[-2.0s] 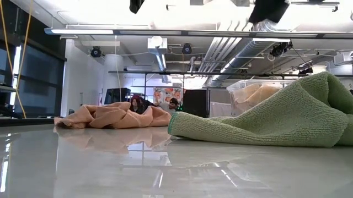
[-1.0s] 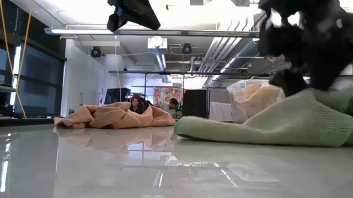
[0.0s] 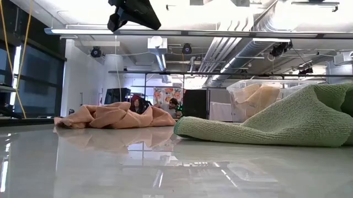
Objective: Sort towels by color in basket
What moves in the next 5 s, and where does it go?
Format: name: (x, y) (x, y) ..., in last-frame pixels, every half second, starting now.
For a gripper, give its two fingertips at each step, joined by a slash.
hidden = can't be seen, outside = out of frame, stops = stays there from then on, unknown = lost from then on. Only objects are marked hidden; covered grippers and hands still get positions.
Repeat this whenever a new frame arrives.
clear bin with green towels: hidden hidden hidden (341, 66) (350, 10) (349, 13) hidden hidden hidden hidden hidden
robot's left gripper: (158, 28)/(159, 27) (158, 28)/(159, 27) (159, 28)/(159, 27) (160, 27)/(161, 26) (162, 25)/(162, 24) (162, 25)/(162, 24) (162, 25)/(162, 24) (162, 25)/(163, 24) (163, 24)/(163, 23) (153, 29)/(154, 28) (121, 52)/(121, 51)
robot's right gripper: outside outside outside outside outside outside outside outside outside (314, 11)/(311, 34) (306, 97)/(320, 104)

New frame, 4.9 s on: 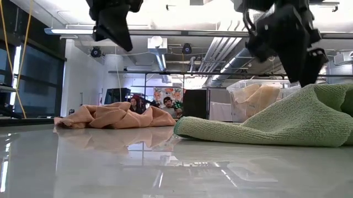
green towel: (281, 118) (281, 124) (249, 94) (263, 52) hidden hidden hidden hidden hidden hidden hidden
robot's left gripper: (130, 50)/(131, 49) (84, 61)/(84, 61) (95, 49)/(95, 49) (110, 38)/(110, 38) (110, 38)/(110, 37) (122, 31)/(121, 30) (122, 28)/(122, 28) (123, 27)/(123, 27) (126, 25)/(126, 24) (130, 21)/(130, 21) (130, 21)/(130, 20)
robot's right gripper: (295, 82)/(308, 92) (307, 135)/(316, 136) (262, 58)/(263, 59) outside outside outside outside outside outside outside outside

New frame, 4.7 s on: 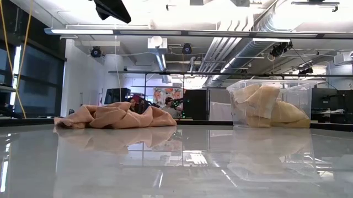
robot's left gripper: (130, 21)/(130, 20) (130, 21)/(130, 20) (131, 20)/(131, 20) (131, 20)/(131, 19) (131, 20)/(131, 19) (132, 20)/(131, 19) (132, 20)/(131, 19) (132, 20)/(131, 19) (132, 20)/(132, 19) outside outside

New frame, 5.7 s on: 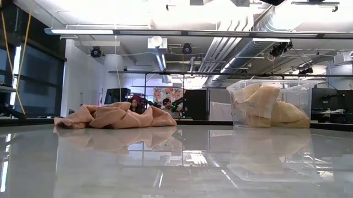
yellow towel: hidden (57, 108) (130, 77) (151, 50) (173, 39) (227, 31) (264, 30) (261, 53) (265, 70) (271, 76) (271, 76)
robot's left gripper: outside (47, 114)/(46, 114) (131, 35)/(131, 35) outside outside (127, 4)/outside (135, 16)/(136, 9) (148, 15)/(151, 9) (146, 17)/(151, 12) (146, 23)/(152, 18) (151, 29)/(155, 22)
robot's right gripper: outside outside/(210, 9) (180, 9)/(191, 31) outside/(155, 7) outside outside outside (240, 38)/(240, 38) (267, 61)/(267, 61) (269, 82)/(270, 82) (266, 60)/(273, 61)

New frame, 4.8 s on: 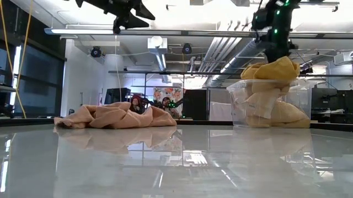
yellow towel: (271, 76) (271, 76) (270, 81) (270, 84) (270, 85) (272, 90) stops
robot's left gripper: (149, 25)/(154, 20) (150, 34)/(153, 28) (151, 33)/(153, 28) (150, 33)/(153, 27) (149, 36)/(152, 31) (149, 38)/(152, 34) (149, 39)/(152, 34) (149, 39)/(152, 33) (140, 47)/(142, 43) (113, 98)/(119, 92) (113, 123)/(116, 123)
robot's right gripper: (270, 73)/(275, 72) (260, 58)/(264, 59) (265, 92)/(265, 92) (269, 50)/(269, 50) (278, 80)/(278, 80) (272, 97)/(272, 97) (261, 72)/(261, 72) (254, 95)/(254, 95) (243, 61)/(243, 61) (199, 6)/(201, 8) (197, 19)/(199, 22)

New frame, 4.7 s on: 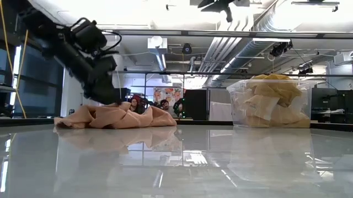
pink towel: (115, 116) (131, 108) (178, 77) (177, 107) (182, 105) (188, 103) (173, 69) (175, 41) (213, 56) (270, 49) (278, 64)
robot's left gripper: (116, 105)/(121, 101) (123, 121)/(124, 121) (174, 13)/(174, 13) (155, 72)/(155, 72) (159, 64)/(159, 64) (159, 54)/(161, 49) (147, 44)/(150, 38) (168, 21)/(167, 11) (171, 29)/(171, 18) (171, 31)/(171, 21) (171, 33)/(171, 24)
robot's right gripper: (198, 7)/(199, 11) (196, 35)/(199, 39) (202, 36)/(207, 43) (193, 39)/(198, 47) (162, 57)/(166, 67) (161, 73)/(162, 75) (167, 21)/(167, 22) (170, 8)/(170, 9) (227, 24)/(227, 24) (267, 8)/(268, 8) (254, 47)/(255, 47)

